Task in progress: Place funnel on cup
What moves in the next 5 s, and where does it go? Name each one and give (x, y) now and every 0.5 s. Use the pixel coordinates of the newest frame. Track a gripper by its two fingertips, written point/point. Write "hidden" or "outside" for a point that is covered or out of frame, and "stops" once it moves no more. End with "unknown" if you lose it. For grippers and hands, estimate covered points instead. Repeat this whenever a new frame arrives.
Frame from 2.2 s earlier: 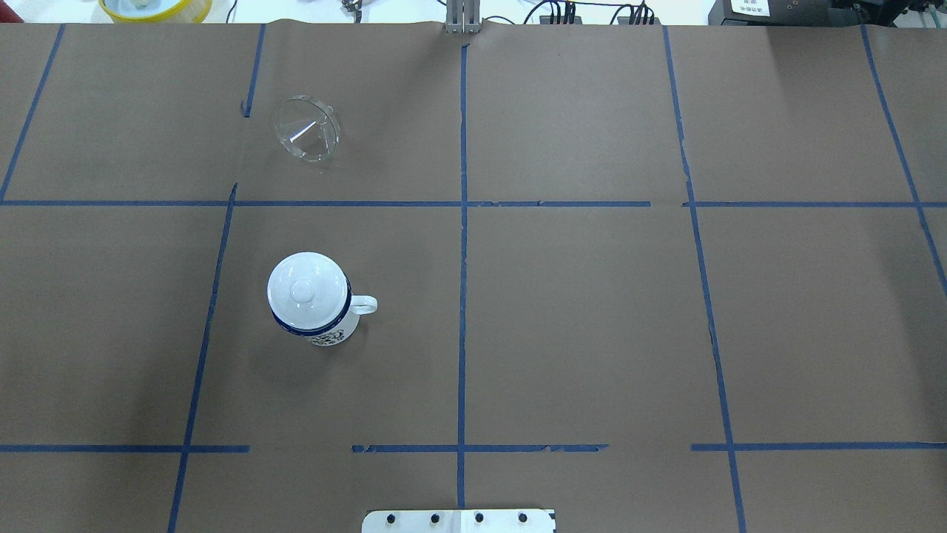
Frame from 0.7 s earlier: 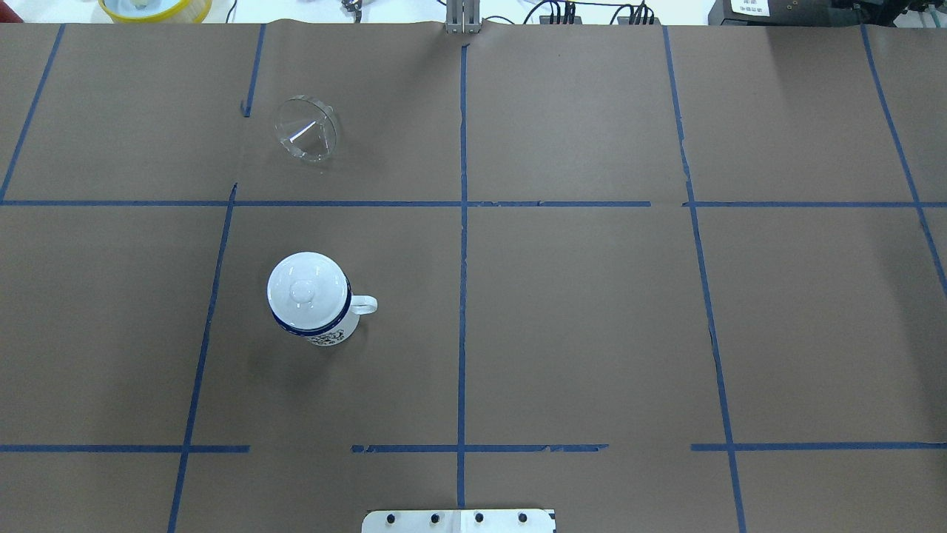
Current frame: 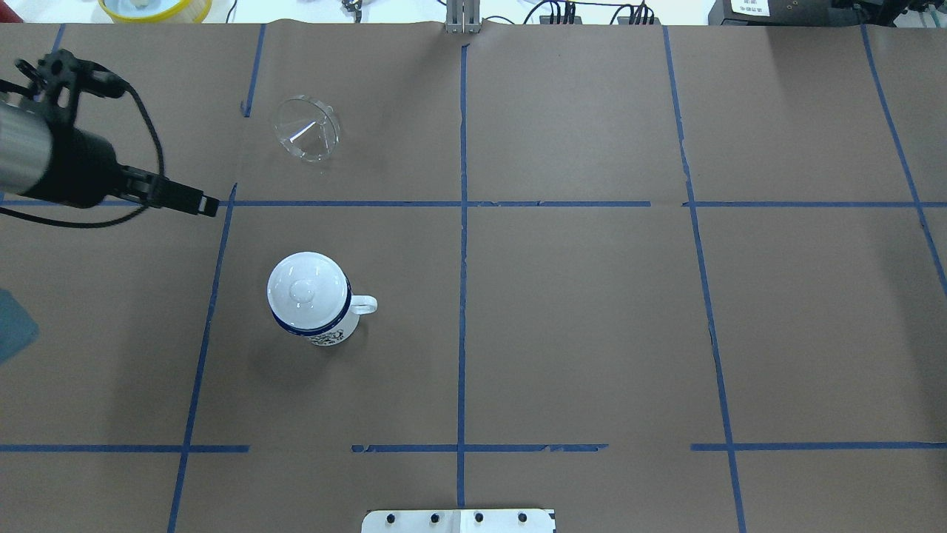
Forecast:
white round lid: (308, 289) (308, 289) (308, 289) (308, 289) (308, 289) (308, 289) (308, 289) (308, 289) (308, 288) (305, 286) (262, 268)
robot's left gripper: (166, 190)/(216, 206) (255, 270)/(322, 271) (270, 293)/(335, 291) (275, 298)/(333, 296) (279, 298)/(333, 296) (282, 298)/(333, 296) (280, 297)/(330, 297) (283, 298)/(327, 297) (288, 297)/(323, 297) (293, 292)/(317, 292) (243, 270)/(268, 275)

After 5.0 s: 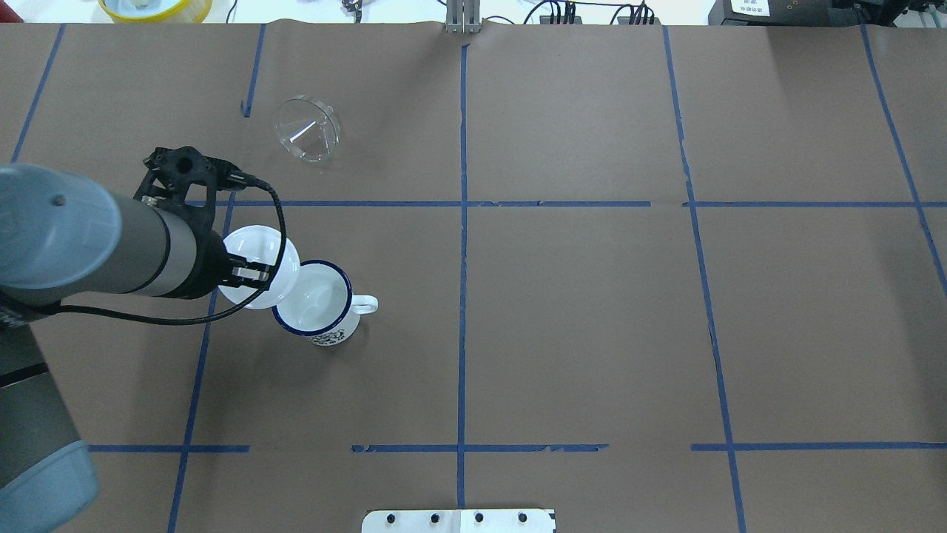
white round lid: (259, 266) (206, 305) (227, 339) (231, 348) (234, 351) (243, 354) stops
robot's left gripper: (236, 273)/(260, 278) (180, 309)/(203, 317) (206, 341)/(227, 348) (211, 351)/(230, 359) (210, 351)/(231, 359) (189, 337)/(241, 357) (171, 225)/(231, 232) (225, 167)/(269, 140) (293, 139)/(313, 100) (315, 127)/(329, 92) (307, 106)/(315, 84)

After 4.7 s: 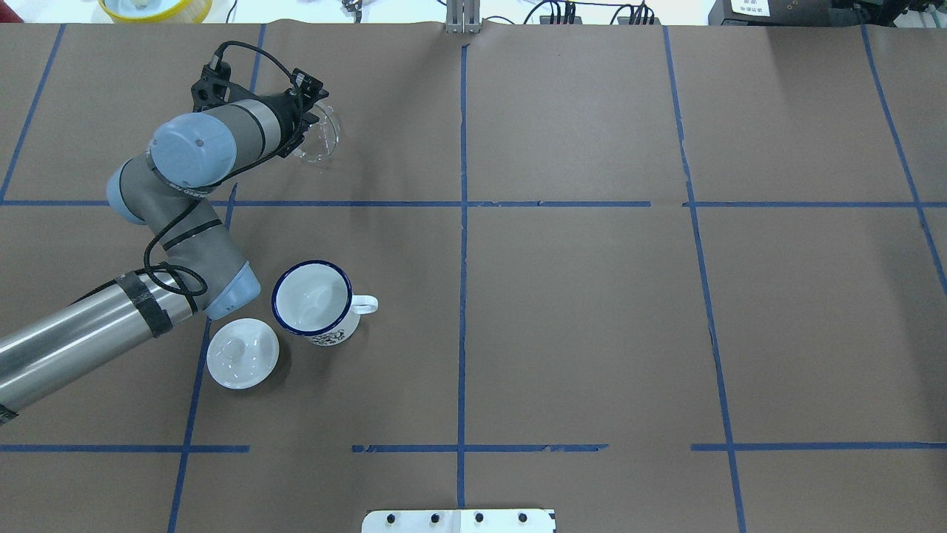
clear glass funnel: (308, 129) (308, 129) (305, 129) (287, 138) (268, 148) (253, 162) (270, 206) (288, 251) (299, 278) (304, 291) (308, 296)
robot's left gripper: (315, 115)/(324, 92) (302, 103)/(309, 83) (303, 103)/(308, 90) (323, 73)/(324, 71) (328, 76)/(329, 74) (294, 137)/(297, 136) (306, 198)/(309, 198) (336, 253)/(339, 253) (341, 276)/(344, 276) (344, 290)/(348, 290) (331, 290)/(357, 290)

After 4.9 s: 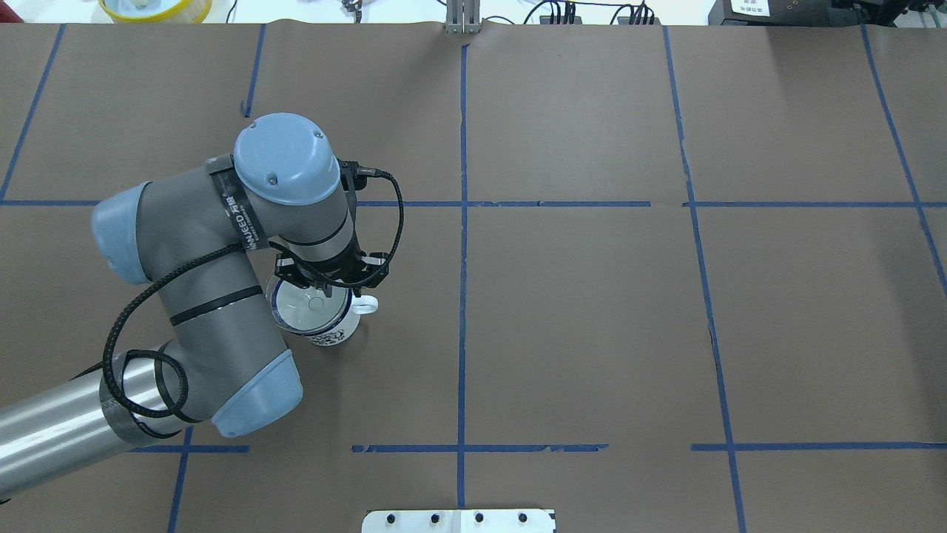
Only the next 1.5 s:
robot's left gripper: (334, 291)/(355, 291) (276, 230)/(339, 239) (54, 141)/(111, 170) outside

